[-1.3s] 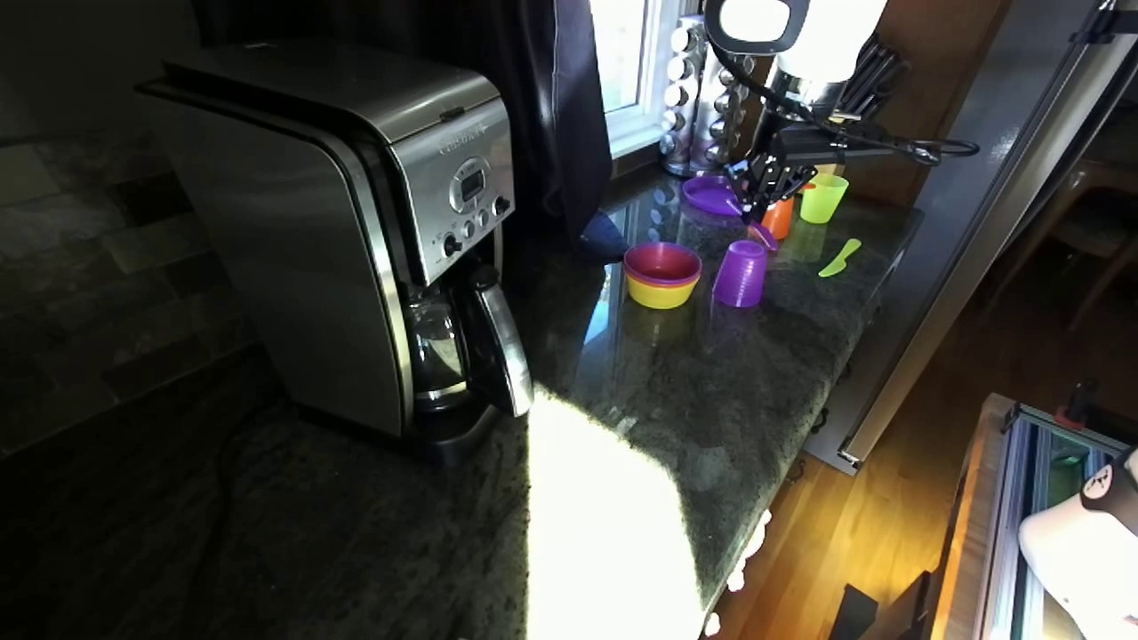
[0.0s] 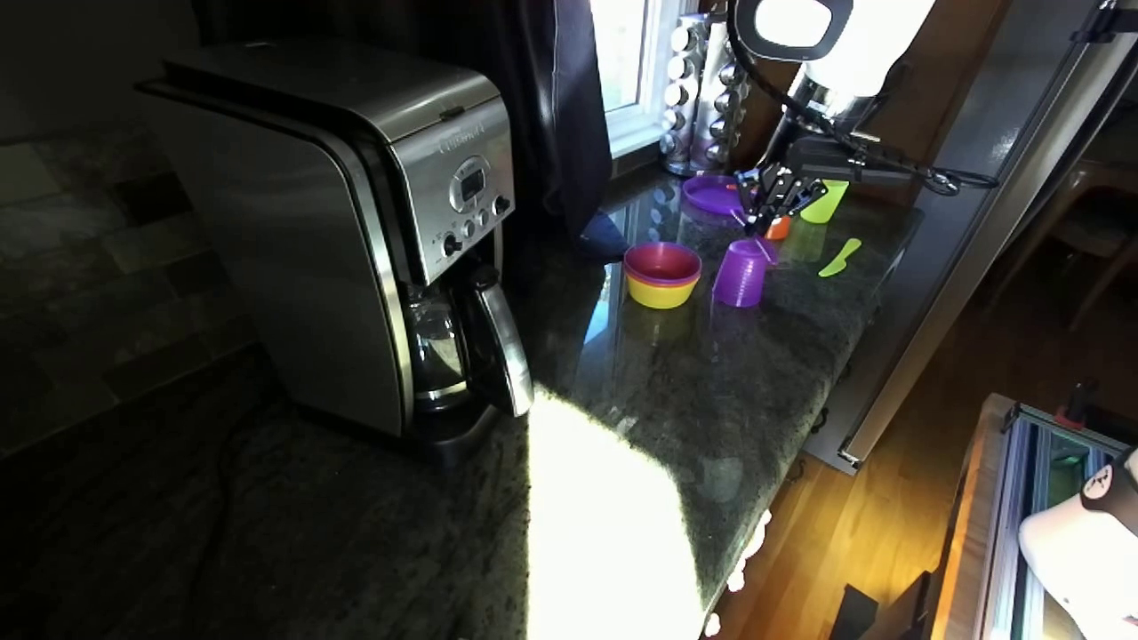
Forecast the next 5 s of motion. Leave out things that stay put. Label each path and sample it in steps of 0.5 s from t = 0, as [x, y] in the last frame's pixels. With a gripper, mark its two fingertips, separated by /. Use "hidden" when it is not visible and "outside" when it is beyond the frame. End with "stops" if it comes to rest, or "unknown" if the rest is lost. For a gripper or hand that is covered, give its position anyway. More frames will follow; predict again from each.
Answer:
purple plastic knife: [754, 236] [753, 239] [753, 241] [752, 244] [752, 245] [752, 245] [750, 246] [748, 248] [747, 260] stops
gripper: [757, 235]/[749, 235] [757, 237]/[749, 237] [759, 239]/[751, 239] [756, 241]/[748, 241] [756, 241]/[748, 241] [756, 241]/[748, 241] [755, 241]/[747, 241] [756, 243]/[742, 243] [772, 239]/[729, 239] [775, 230]/[723, 228] [774, 213]/[724, 210]

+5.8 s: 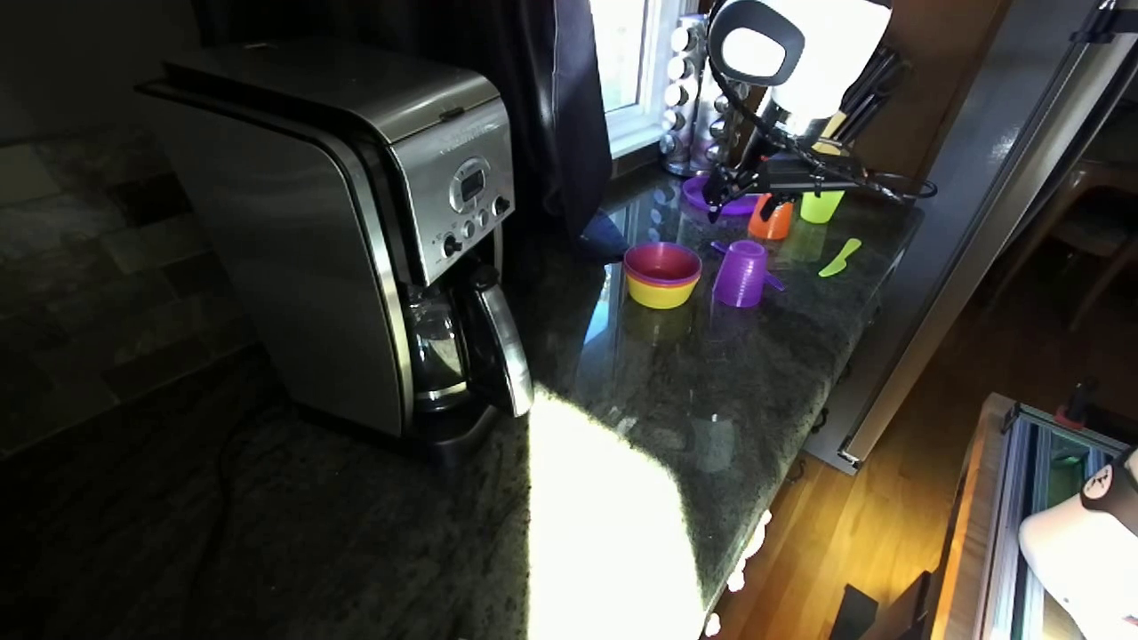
gripper: [761, 218]/[713, 221] [759, 227]/[719, 235] [762, 239]/[723, 248] [753, 255]/[729, 260] [745, 258]/[738, 260] [744, 251]/[741, 251] [744, 253]/[735, 256] [755, 258]/[723, 266] [743, 263]/[728, 267] [743, 265]/[737, 266] [753, 249]/[747, 250]

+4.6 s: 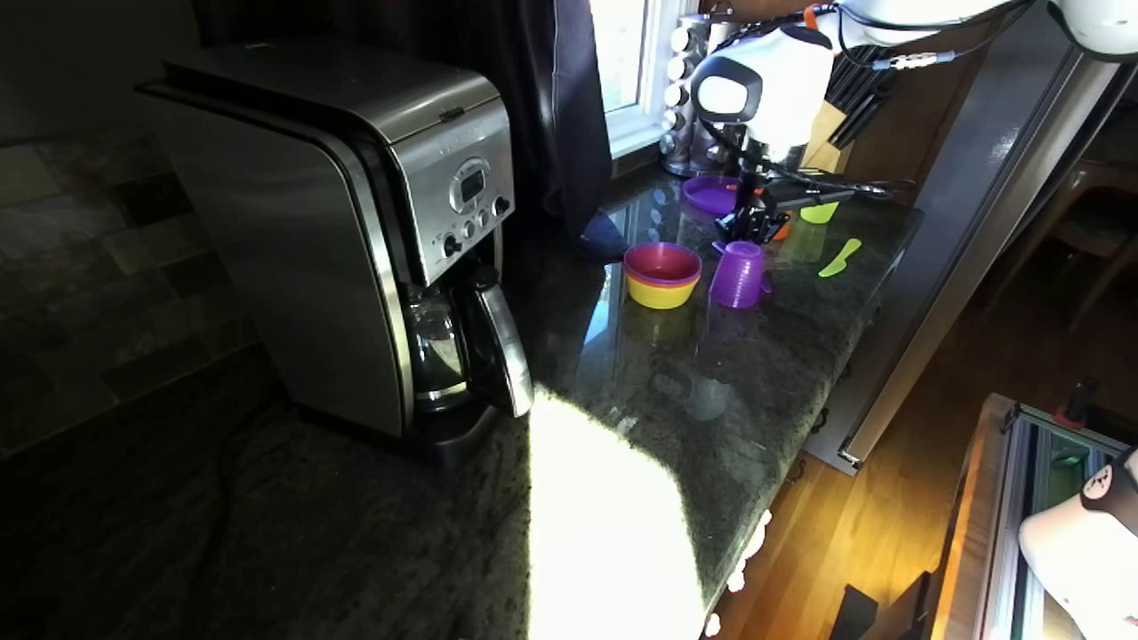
purple plastic knife: [743, 267] [755, 244] [771, 222] [775, 223] [771, 229] [766, 235] [757, 242] [753, 245] [749, 247] [743, 248] [740, 243]
gripper: [744, 264]/[737, 265] [756, 243]/[750, 245] [769, 217]/[762, 219] [768, 217]/[760, 220] [762, 223]/[755, 225] [759, 230]/[752, 232] [756, 237]/[749, 239] [751, 240]/[744, 242] [749, 243]/[743, 245] [744, 245]/[737, 247] [745, 244]/[734, 248]

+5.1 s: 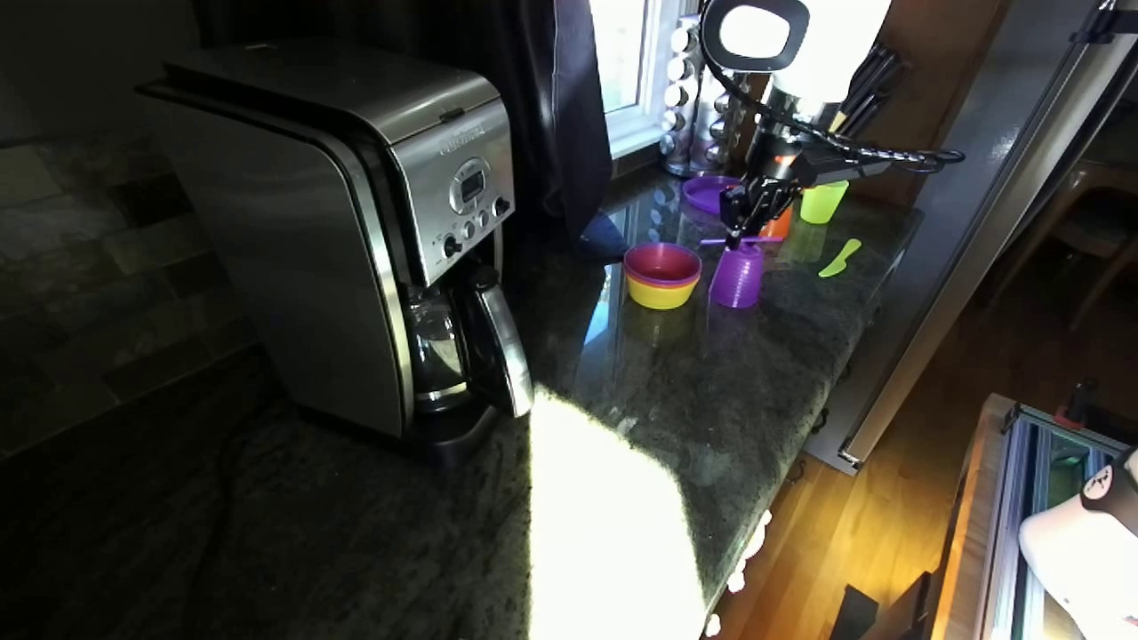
purple plastic knife: [740, 242] [701, 282] stops
gripper: [746, 244]/[732, 248] [748, 242]/[730, 247] [743, 228]/[720, 234] [752, 208]/[710, 215] [757, 210]/[716, 216] [741, 219]/[702, 226] [729, 216]/[686, 223] [717, 237]/[674, 243] [717, 255]/[674, 261] [705, 259]/[678, 263] [705, 251]/[662, 255]

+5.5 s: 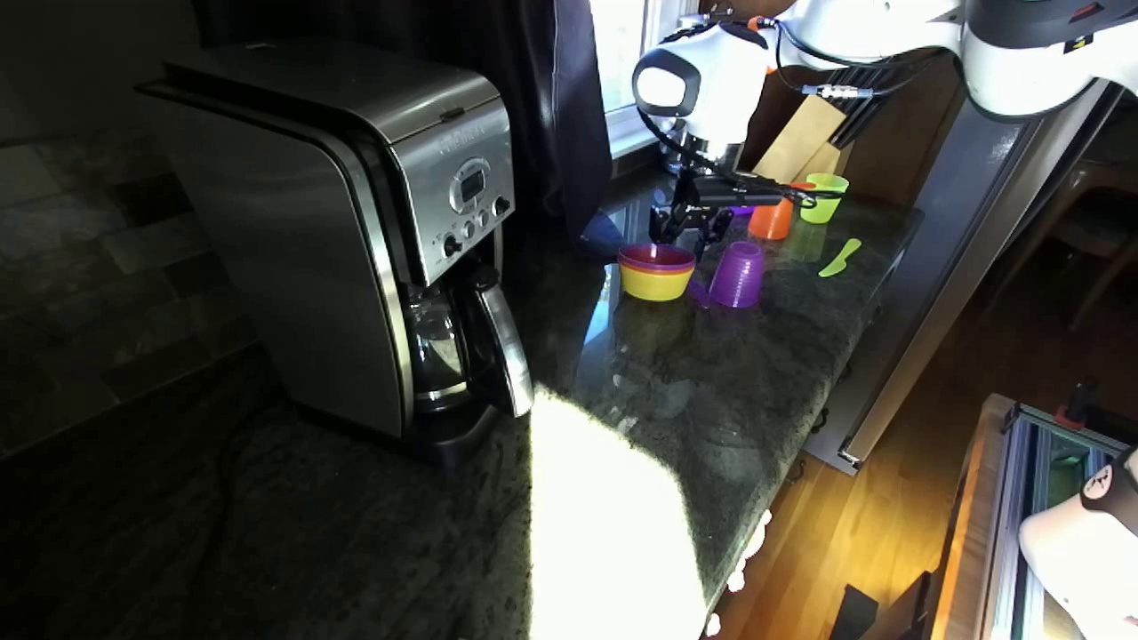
purple plastic knife: [695, 283] [693, 281] [693, 281] [693, 274] [693, 279] [693, 279] [693, 279] [697, 278] [703, 274] [711, 247] [726, 219]
gripper: [695, 261]/[664, 263] [683, 265]/[672, 265] [682, 264]/[672, 264] [688, 248]/[677, 248] [695, 218]/[688, 218] [706, 241]/[677, 242] [711, 257]/[670, 260] [702, 265]/[686, 267] [700, 266]/[691, 266] [707, 250]/[698, 250] [724, 206]/[716, 205]

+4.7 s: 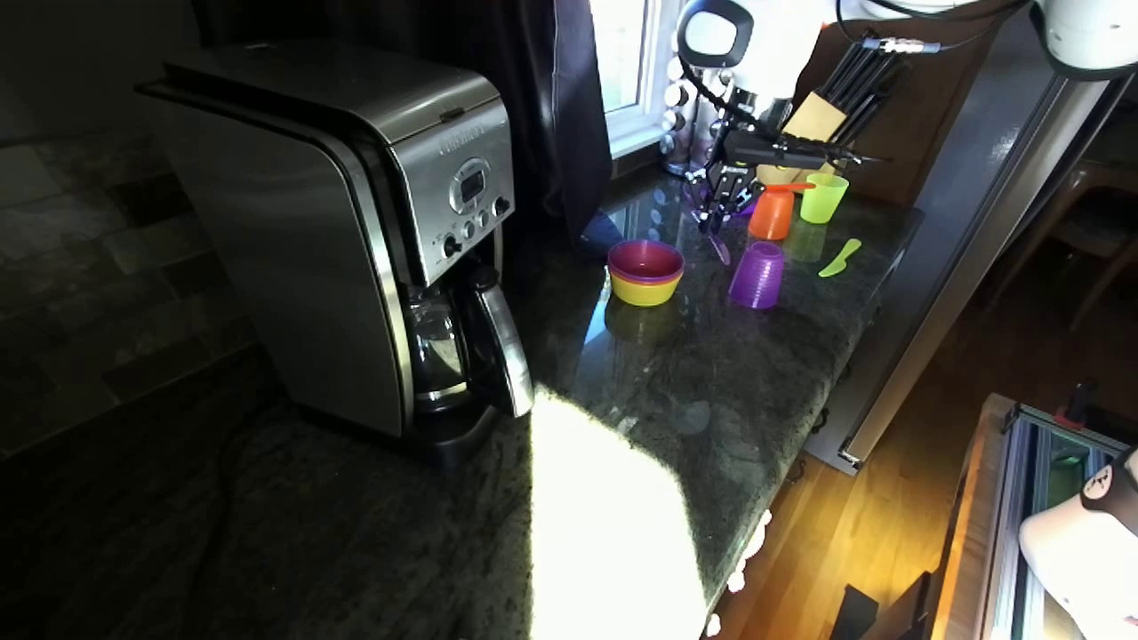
purple plastic knife: [713, 238] [733, 214] [754, 217] [765, 218] [772, 225] [774, 236] [772, 239] [772, 242] [769, 247] stops
gripper: [712, 233]/[704, 233] [732, 204]/[723, 203] [753, 211]/[744, 211] [765, 211]/[755, 210] [770, 216]/[760, 215] [775, 230]/[765, 230] [769, 230]/[759, 229] [771, 233]/[761, 233] [769, 238]/[759, 238] stops

